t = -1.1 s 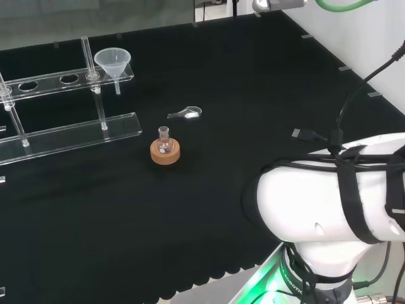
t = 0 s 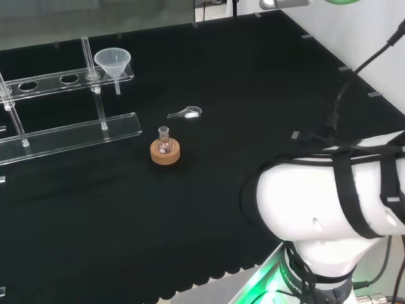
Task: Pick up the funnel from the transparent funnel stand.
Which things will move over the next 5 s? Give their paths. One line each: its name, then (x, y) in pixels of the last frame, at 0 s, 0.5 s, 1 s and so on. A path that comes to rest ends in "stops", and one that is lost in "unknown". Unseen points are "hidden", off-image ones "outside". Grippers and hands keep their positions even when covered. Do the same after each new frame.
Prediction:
robot's hand: outside outside outside outside (128, 8) (114, 36) (106, 44) (100, 49) (101, 53) (103, 55) (103, 56)

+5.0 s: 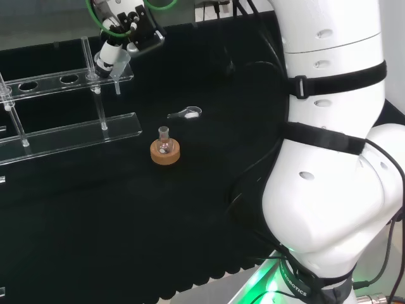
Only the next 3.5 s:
translucent plastic funnel: (113, 64) (113, 64) (113, 64) (113, 63) (111, 55) (106, 36) (111, 25) (115, 16)
robot's hand: (103, 56) (107, 61) (106, 62) (115, 64) (118, 59) (113, 39) (115, 22) (130, 22)

